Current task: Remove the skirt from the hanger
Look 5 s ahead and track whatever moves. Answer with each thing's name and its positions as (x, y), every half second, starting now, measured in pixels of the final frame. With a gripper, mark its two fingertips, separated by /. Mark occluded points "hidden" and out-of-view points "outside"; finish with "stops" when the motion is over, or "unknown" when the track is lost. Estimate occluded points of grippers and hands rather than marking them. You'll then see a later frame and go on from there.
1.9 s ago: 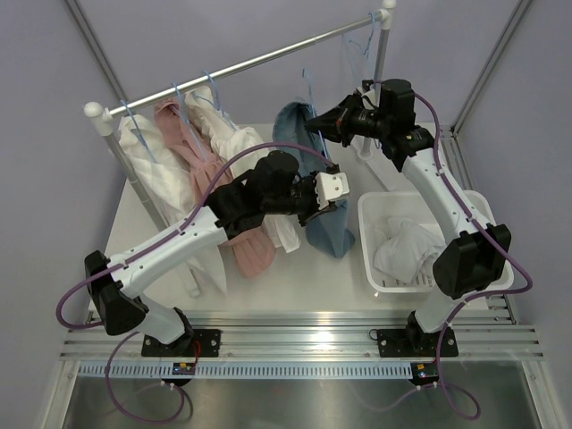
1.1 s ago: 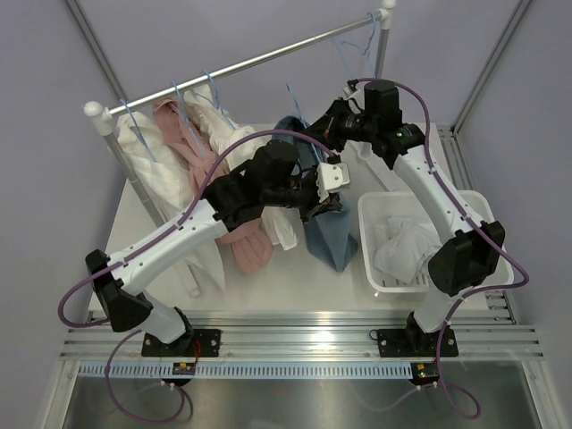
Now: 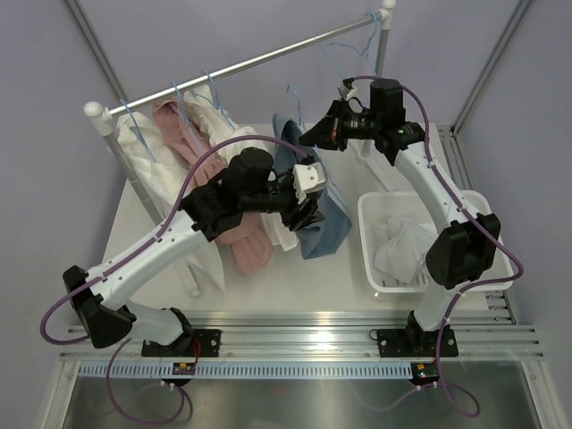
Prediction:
blue denim skirt: (314, 189) (310, 192) (307, 197) stops
blue wire hanger: (310, 148) (337, 171) (354, 183) (364, 198) (390, 198) (393, 190) (382, 167) (367, 123) (354, 92) (343, 79) (341, 80)
robot's left gripper: (319, 197)/(325, 217) (296, 173)/(309, 194) (282, 166)/(299, 188) (291, 164)/(309, 185) (309, 167)/(326, 186) (292, 162)/(308, 175) (287, 164)/(294, 168) (309, 188)/(324, 207) (315, 181)/(333, 207) (303, 165)/(325, 196) (249, 159)/(281, 183)
robot's right gripper: (301, 141)/(301, 141) (326, 169)/(326, 169) (352, 186)/(352, 185) (367, 201)/(367, 201) (389, 197)/(389, 196) (393, 185)/(393, 184) (399, 171)/(399, 171) (380, 130)/(380, 130) (359, 87)/(359, 87) (348, 72)/(348, 72) (338, 90)/(346, 86)

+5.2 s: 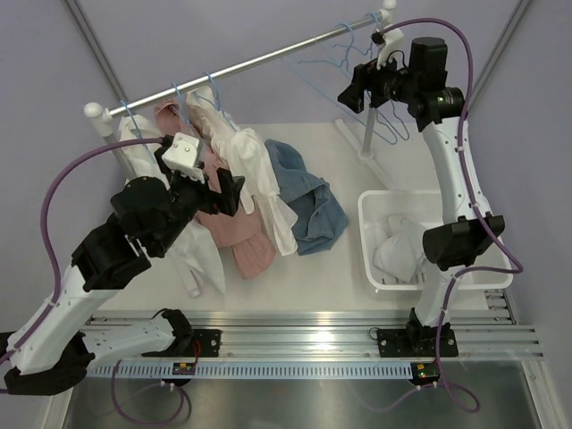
blue denim skirt: (305, 198) (305, 198) (305, 198) (305, 198) (305, 198) (305, 198) (305, 198) (305, 198) (305, 198) (308, 205) (319, 208)
white ruffled skirt: (248, 168) (248, 168) (248, 168) (242, 162) (236, 150) (233, 149) stops
blue wire hanger: (221, 113) (221, 113) (221, 113) (217, 107) (214, 95) stops
white and silver clothes rack: (250, 121) (250, 121) (250, 121) (246, 116) (246, 107) stops
robot's left gripper: (206, 164)/(244, 177) (137, 177)/(170, 173) (99, 176)/(129, 166) (114, 156)/(126, 152) (116, 130)/(124, 128) (101, 126)/(127, 116) (91, 151)/(132, 137) (125, 193)/(161, 182) (134, 195)/(169, 186) (162, 197)/(193, 197) (159, 186)/(191, 188)
robot's right gripper: (339, 98)/(360, 86) (354, 133)/(371, 111) (354, 161)/(366, 138) (354, 169)/(365, 145) (353, 175)/(363, 152) (325, 206)/(331, 179) (298, 200)/(314, 179) (295, 195)/(312, 175) (290, 197)/(301, 179) (300, 195)/(300, 195) (315, 161)/(315, 161)

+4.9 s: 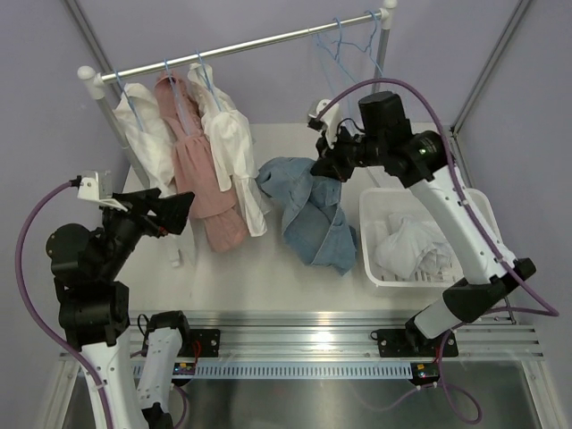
blue denim skirt: (311, 213) (376, 179) (427, 167) (428, 213) (407, 232) (412, 235) stops
robot's left gripper: (160, 188)/(191, 190) (155, 172)/(186, 175) (149, 163)/(181, 164) (153, 165)/(185, 169) (154, 175)/(187, 180) (157, 177)/(189, 181) (160, 177)/(191, 180) (161, 185)/(191, 187) (157, 204)/(188, 204) (159, 210)/(189, 208) (159, 210)/(190, 209)
robot's right gripper: (313, 169)/(313, 169) (393, 77)/(393, 76) (485, 69)/(486, 69) (426, 149)/(427, 149) (388, 242)/(388, 241) (384, 257)/(390, 249) (387, 196)/(401, 175) (285, 138)/(300, 126) (219, 88)/(235, 84) (209, 101)/(224, 96) (221, 102)/(221, 102)

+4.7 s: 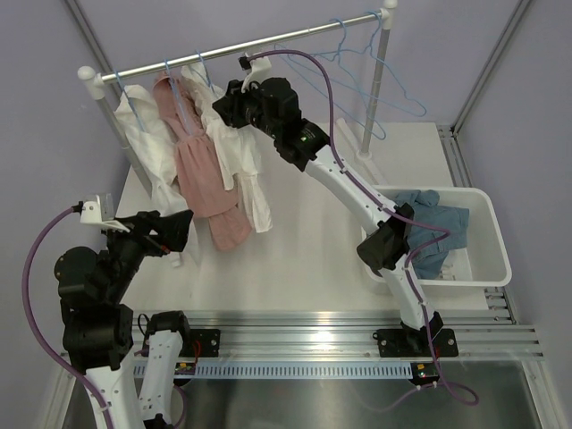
white ruffled skirt: (232, 147) (231, 135) (255, 123) (278, 149) (303, 178) (319, 190) (321, 198) (322, 198) (322, 200) (317, 204) (318, 211)
blue wire hanger: (213, 93) (219, 86) (248, 67) (262, 94) (282, 131) (303, 143) (308, 148) (312, 151) (316, 157) stops
robot's left gripper: (159, 211)/(190, 209) (158, 206)/(189, 204) (162, 186)/(189, 183) (168, 174)/(193, 169) (215, 164)/(242, 164) (238, 145)/(272, 141) (244, 136)/(259, 135) (246, 135)/(246, 135) (242, 139)/(242, 139) (235, 143)/(235, 143) (239, 151)/(244, 151)
robot's right gripper: (215, 106)/(221, 103) (225, 98)/(225, 98) (253, 74)/(253, 74) (271, 103)/(271, 103) (298, 138)/(298, 138) (317, 147)/(317, 147) (321, 152)/(321, 152) (326, 155)/(326, 155) (332, 162)/(332, 162) (342, 169)/(342, 169) (341, 171)/(341, 171)

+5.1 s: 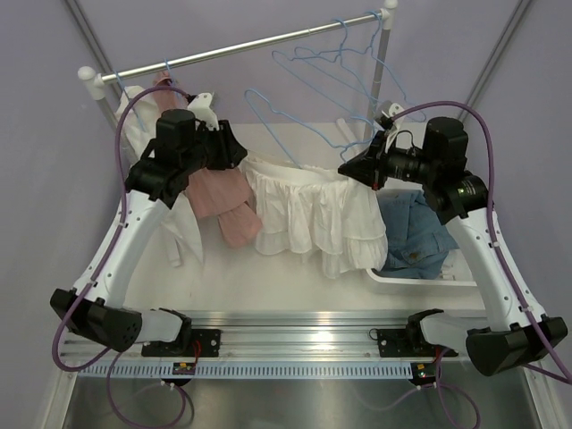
white ruffled skirt: (318, 213) (323, 236) (324, 239) (324, 239) (328, 239) (334, 239) (333, 239) (332, 233) (332, 226) (335, 219) (337, 220)
blue wire hanger: (318, 154) (315, 146) (301, 159) (299, 169) (301, 180) (298, 174) (295, 168) (280, 166) (268, 162) (259, 161) (247, 159)
robot's left gripper: (235, 151)/(245, 151) (248, 146)/(270, 159) (268, 137)/(288, 169) (283, 139)/(295, 169) (285, 159)/(285, 159) (275, 153)/(275, 153) (271, 153)/(271, 153) (255, 147)/(255, 147) (238, 147)/(238, 147) (221, 151)/(222, 151) (207, 150)/(207, 150)
robot's right gripper: (340, 168)/(340, 168) (334, 158)/(334, 158) (324, 169)/(324, 169) (324, 175)/(324, 175) (324, 176)/(324, 176) (322, 194)/(322, 188) (331, 197)/(333, 176) (344, 199)/(347, 174) (350, 188)/(351, 187) (362, 165)/(362, 165) (359, 168)/(359, 168)

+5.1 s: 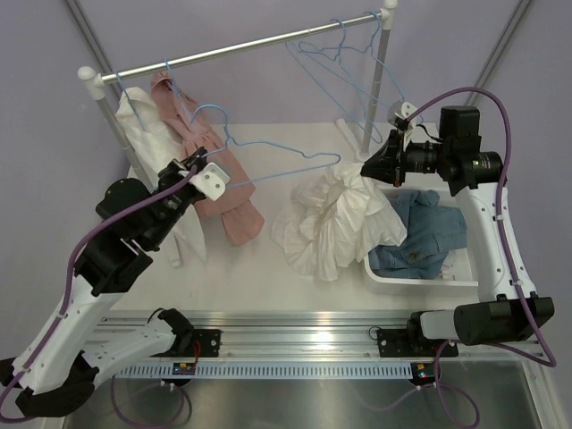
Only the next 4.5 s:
white ruffled skirt: (338, 220) (328, 252) (316, 256) stops
blue wire hanger: (245, 159) (250, 166) (272, 197) (286, 194) (301, 181) (321, 154) (321, 123) (301, 93) (298, 93) (291, 90)
robot's left gripper: (205, 149)/(206, 149) (209, 151)/(210, 151) (247, 173)/(247, 173) (262, 166)/(262, 167) (271, 158)/(273, 163) (243, 112)/(269, 153) (225, 145)/(257, 180) (259, 185)/(286, 208) (279, 219)/(304, 240) (283, 224)/(308, 243)
robot's right gripper: (356, 171)/(356, 171) (334, 197)/(338, 181) (352, 152)/(360, 120) (326, 209)/(322, 174) (310, 201)/(310, 201) (336, 169)/(336, 169) (327, 120)/(327, 120) (301, 95)/(301, 95) (295, 103)/(301, 99) (332, 107)/(354, 87)

